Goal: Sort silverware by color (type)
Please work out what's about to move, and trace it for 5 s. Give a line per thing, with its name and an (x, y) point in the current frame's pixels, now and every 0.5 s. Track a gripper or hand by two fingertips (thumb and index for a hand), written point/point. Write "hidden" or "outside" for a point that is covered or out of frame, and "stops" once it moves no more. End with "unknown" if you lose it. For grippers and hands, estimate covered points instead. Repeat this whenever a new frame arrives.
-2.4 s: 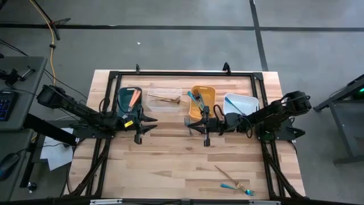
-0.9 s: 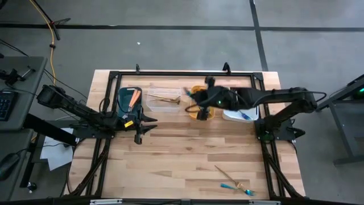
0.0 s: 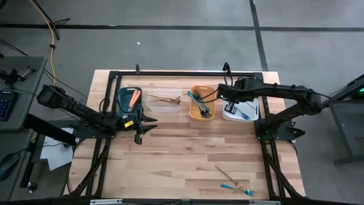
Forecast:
blue metallic fork: (243, 101) (245, 106) (244, 106) (243, 104) (243, 105) (241, 107) (239, 107) (239, 107) hidden (237, 106) (237, 106)
robot's right gripper: (233, 95)/(233, 95) (240, 102)/(240, 102) (235, 102)/(235, 102) (235, 99)/(235, 99) (234, 100)/(234, 100) (231, 102)/(231, 102) (232, 104)/(234, 101) (230, 111)/(232, 106) (193, 121)/(193, 114) (177, 132)/(176, 125) (176, 131)/(176, 124)

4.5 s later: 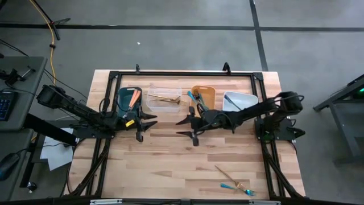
robot's right gripper: (177, 132)/(176, 125) (176, 131)/(176, 124) (177, 132)/(177, 125) (177, 132)/(177, 125) (177, 131)/(177, 125) (177, 132)/(177, 126) (203, 161)/(204, 154) (223, 177)/(227, 172) (228, 181)/(232, 176) (231, 177)/(232, 175) (230, 167)/(230, 167)

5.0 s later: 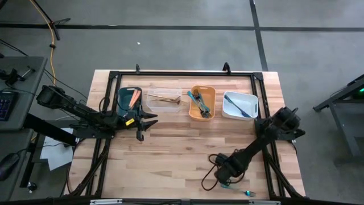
gold fork: hidden hidden (196, 142) (186, 128) (184, 118) (184, 120) (184, 120) (184, 121) (184, 121) (184, 124) (184, 129)
robot's left gripper: (157, 116)/(158, 120) (158, 116)/(158, 121) (158, 116)/(158, 121) (158, 116)/(158, 121) (158, 119)/(158, 124) (158, 119)/(158, 124) (158, 119)/(158, 124) (158, 119)/(158, 124) (158, 119)/(158, 124) (174, 118)/(174, 122) (183, 125)/(183, 130)
robot's right gripper: (230, 167)/(230, 167) (218, 142)/(218, 142) (190, 141)/(190, 141) (184, 127)/(184, 127) (184, 118)/(184, 118) (183, 120)/(183, 120) (183, 121)/(183, 121) (183, 122)/(183, 121) (183, 122)/(183, 122) (183, 125)/(183, 124) (184, 130)/(184, 130)

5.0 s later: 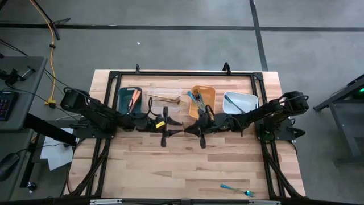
gold fork: (184, 129) (184, 129) (184, 129) (184, 129) (181, 126) (174, 120) (167, 116) (162, 116) (162, 112) (164, 96) (164, 94)
robot's left gripper: (183, 125)/(183, 130) (184, 129)/(184, 133) (185, 128)/(184, 133) (184, 125)/(183, 130) (186, 125)/(186, 129) (185, 124)/(185, 125) (165, 113)/(165, 113) (161, 113)/(161, 114) (161, 113)/(161, 114) (163, 95)/(163, 95) (169, 93)/(170, 93)
robot's right gripper: (184, 130)/(184, 130) (184, 131)/(184, 130) (184, 131)/(184, 130) (184, 131)/(184, 130) (184, 131)/(184, 130) (184, 131)/(184, 128) (188, 137)/(187, 132) (185, 141)/(184, 136) (184, 137)/(183, 132) (184, 135)/(183, 130) (184, 135)/(183, 129)

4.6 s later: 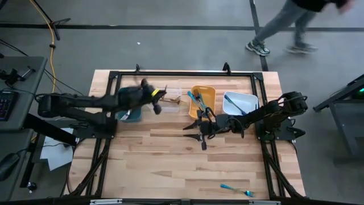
robot's left gripper: (165, 92)/(166, 92) (169, 93)/(169, 94) (166, 93)/(166, 94) (165, 93)/(165, 96) (168, 98)/(169, 103) (164, 113)/(164, 118) stops
robot's right gripper: (183, 135)/(183, 129) (184, 135)/(183, 130) (184, 135)/(183, 130) (184, 135)/(183, 130) (184, 135)/(183, 130) (184, 135)/(183, 130) (183, 130)/(183, 125) (183, 130)/(183, 125) (183, 132)/(183, 127) (202, 163)/(202, 157) (238, 189)/(240, 184)

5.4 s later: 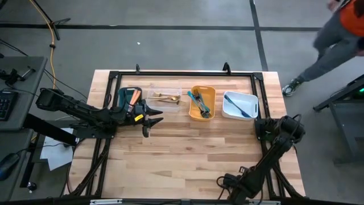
iridescent blue fork: hidden hidden hidden hidden (216, 159) (206, 138) (203, 128) (204, 125) (203, 117) stops
hand on the left: (333, 10)/(330, 9) (316, 30)/(312, 29) (272, 36)/(267, 34) (283, 58)/(277, 57) (293, 39)/(287, 40) (311, 42)/(305, 44) (306, 40)/(301, 42) (302, 38)/(296, 41) (299, 37)/(293, 39) (304, 38)/(298, 39) (304, 36)/(298, 37)
hand on the right: (357, 54)/(359, 56) (339, 61)/(340, 65) (330, 60)/(329, 64) outside outside outside outside outside outside outside outside
robot's right gripper: (238, 191)/(239, 186) (236, 193)/(237, 188) (239, 193)/(240, 189) (231, 181)/(231, 181) (215, 157)/(215, 157) (204, 135)/(204, 135) (202, 128)/(202, 128) (202, 124)/(202, 124) (201, 119)/(201, 119) stops

